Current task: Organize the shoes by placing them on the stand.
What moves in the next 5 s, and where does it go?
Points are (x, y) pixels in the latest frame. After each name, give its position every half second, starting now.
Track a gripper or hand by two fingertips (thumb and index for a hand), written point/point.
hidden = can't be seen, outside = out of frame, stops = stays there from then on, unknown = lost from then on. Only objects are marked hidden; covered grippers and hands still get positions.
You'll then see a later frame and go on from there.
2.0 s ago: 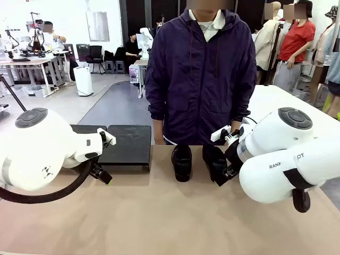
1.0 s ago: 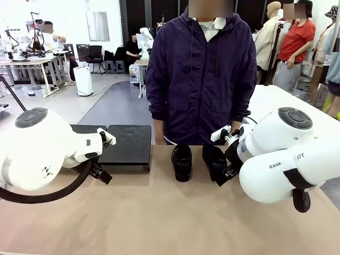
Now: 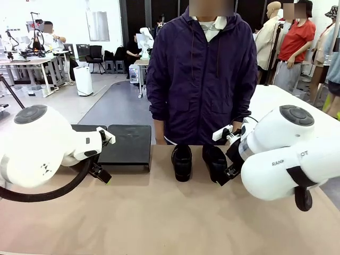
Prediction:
black leather shoe: hidden (251, 163) (251, 163) (251, 163) (251, 163) (251, 163) (251, 163) (250, 159) (241, 136) (214, 115) (207, 111)
hand on the left: (165, 149)/(161, 156) (165, 149)/(161, 156) (165, 149)/(161, 156) (165, 149)/(161, 156) (165, 149)/(161, 156) (164, 149)/(161, 156) (164, 149)/(160, 156) (163, 149)/(159, 156) (160, 150)/(157, 157) (154, 150)/(150, 157) (152, 149)/(148, 156)
hand on the right: (226, 150)/(228, 157) (225, 150)/(227, 158) (225, 150)/(227, 158) (235, 145)/(240, 152) (244, 139)/(252, 147) (253, 140)/(263, 149) (259, 160)/(268, 172) (260, 154)/(265, 164) (251, 129)/(254, 141) (222, 104)/(224, 125) (214, 99)/(217, 122)
robot's left gripper: (108, 182)/(92, 171) (99, 166)/(79, 160) (19, 132)/(4, 131) outside stops
robot's right gripper: (236, 170)/(219, 183) (257, 157)/(237, 165) (314, 139)/(291, 143) outside/(333, 131) outside/(329, 132) outside/(329, 132) outside/(329, 132) outside/(329, 132) outside/(314, 136) (284, 128)/(261, 130) outside/(334, 147)

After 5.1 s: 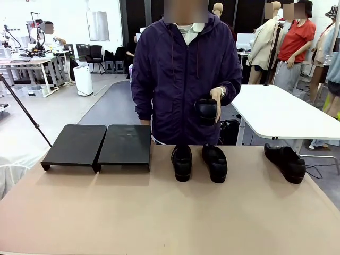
black leather shoe: (206, 111) (211, 114) (220, 115) (220, 116) (221, 117) (223, 116) (225, 115) (252, 136) (254, 157) (254, 164) (254, 164)
hand on the left: (152, 149)/(148, 156) (173, 123)/(170, 133) (207, 97)/(217, 91) (197, 102)/(202, 102) (188, 106)/(188, 113) (162, 140)/(158, 147) (156, 146)/(153, 153) (160, 147)/(156, 154) (166, 147)/(163, 154) (168, 147)/(164, 154) (164, 147)/(161, 154)
hand on the right: (214, 99)/(216, 122) (219, 103)/(222, 124) (229, 104)/(231, 126) (230, 106)/(231, 128) (231, 108)/(232, 129) (232, 106)/(234, 128) (234, 105)/(236, 128) (262, 127)/(266, 141) (266, 153)/(270, 161) (263, 150)/(269, 159) (252, 138)/(258, 150)
robot's right gripper: outside outside/(329, 149) (291, 143)/(272, 145) (277, 139)/(258, 140) (302, 144)/(282, 145) (296, 146)/(277, 148) (292, 143)/(273, 145) (304, 145)/(284, 146) (298, 149)/(277, 150) (258, 153)/(234, 157) (233, 148)/(208, 150)

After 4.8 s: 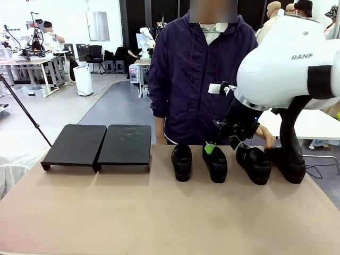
hand on the left: (166, 147)/(163, 154) (162, 147)/(158, 154) (158, 147)/(154, 154) (158, 147)/(154, 154) (159, 147)/(155, 154) (165, 147)/(161, 155) (167, 147)/(163, 154) stops
hand on the right: (260, 136)/(268, 148) (239, 142)/(244, 151) (222, 147)/(224, 154) (222, 147)/(224, 154) (223, 148)/(225, 155) (226, 148)/(228, 156) (228, 149)/(231, 156) (230, 147)/(233, 155) (237, 141)/(241, 147) (260, 137)/(266, 142) (294, 146)/(304, 149)
robot's right gripper: (234, 149)/(209, 152) (233, 149)/(208, 151) (212, 148)/(190, 150) (206, 154)/(185, 156) (206, 157)/(186, 157) (204, 159)/(184, 160) (203, 162)/(184, 163) (198, 163)/(187, 164) (192, 164)/(191, 164) (191, 162)/(190, 162) (191, 159)/(190, 159)

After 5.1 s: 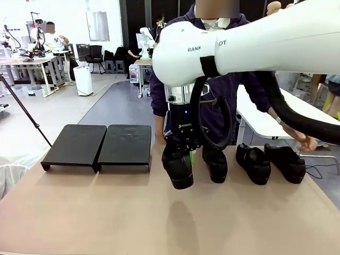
black leather shoe: (177, 164) (172, 170) (153, 193) (148, 207) (151, 212) (151, 216) stops
black leather shoe: (286, 163) (286, 163) (286, 163) (287, 162) (281, 151) (265, 127) hidden hidden (223, 107) stops
hand on the left: (166, 145)/(162, 152) (166, 145)/(162, 152) (167, 145)/(163, 152) (167, 145)/(163, 152) outside outside outside outside (156, 148)/(152, 155) stops
hand on the right: (301, 148)/(311, 151) (300, 155)/(310, 167) (297, 156)/(305, 165) (297, 157)/(304, 164) (291, 145)/(297, 154) (274, 118)/(279, 133) outside outside (230, 95)/(233, 117) stops
robot's right gripper: (191, 161)/(189, 161) (190, 165)/(189, 165) (168, 179)/(166, 179) (160, 208)/(159, 208) (159, 214)/(157, 214) (165, 213)/(150, 214) (173, 201)/(143, 203) (187, 191)/(148, 194) (258, 236)/(215, 230) (329, 171)/(305, 137) outside

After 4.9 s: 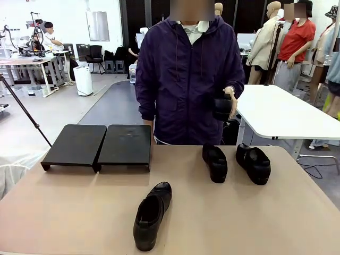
black leather shoe: (221, 107) (226, 109) (228, 110) (228, 109) (229, 108) (229, 107) (231, 107) (231, 107) (230, 107) (228, 106) (226, 105)
hand on the left: (155, 148)/(151, 155) (160, 146)/(157, 153) (173, 140)/(168, 145) (189, 121)/(189, 124) (204, 103)/(210, 103) (216, 88)/(227, 86) (215, 88)/(225, 87) (214, 88)/(224, 87) (214, 87)/(224, 85) (214, 86)/(224, 84) (214, 84)/(223, 82)
hand on the right: (227, 94)/(231, 117) (232, 97)/(235, 120) (236, 101)/(242, 120) (237, 100)/(243, 119) (238, 98)/(243, 118) (238, 96)/(244, 117) (240, 96)/(246, 118) (240, 96)/(246, 118) (239, 96)/(245, 118) (237, 95)/(242, 117) (236, 94)/(240, 116)
robot's left gripper: outside outside outside outside (66, 178)/(46, 167) (163, 214)/(145, 194) (167, 213)/(145, 196) (177, 200)/(151, 194) (175, 213)/(149, 206) (174, 215)/(150, 209) (167, 217)/(156, 214)

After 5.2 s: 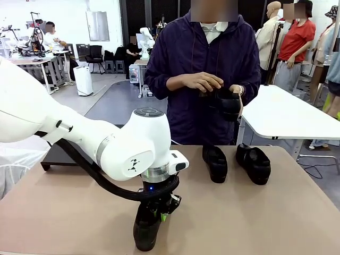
black leather shoe: (151, 216) (150, 216) (141, 199) (108, 195) (92, 182) (62, 168) (28, 153) (39, 150) (50, 148) (52, 144) (50, 134)
hand on the right: (235, 93)/(239, 116) (236, 95)/(240, 117) (235, 94)/(239, 116) (234, 93)/(238, 115) (234, 92)/(238, 115) (236, 92)/(240, 114) (237, 92)/(242, 113) (237, 95)/(241, 117) (237, 96)/(240, 119) (240, 96)/(243, 117) (242, 96)/(245, 117)
robot's left gripper: (165, 218)/(159, 216) (163, 217)/(162, 217) (156, 196)/(155, 196) (111, 183)/(110, 183) (119, 188)/(117, 188) (38, 141)/(37, 141) (36, 150)/(35, 151) (39, 149)/(38, 149) (58, 149)/(57, 149) (57, 146)/(56, 146) (57, 133)/(56, 133)

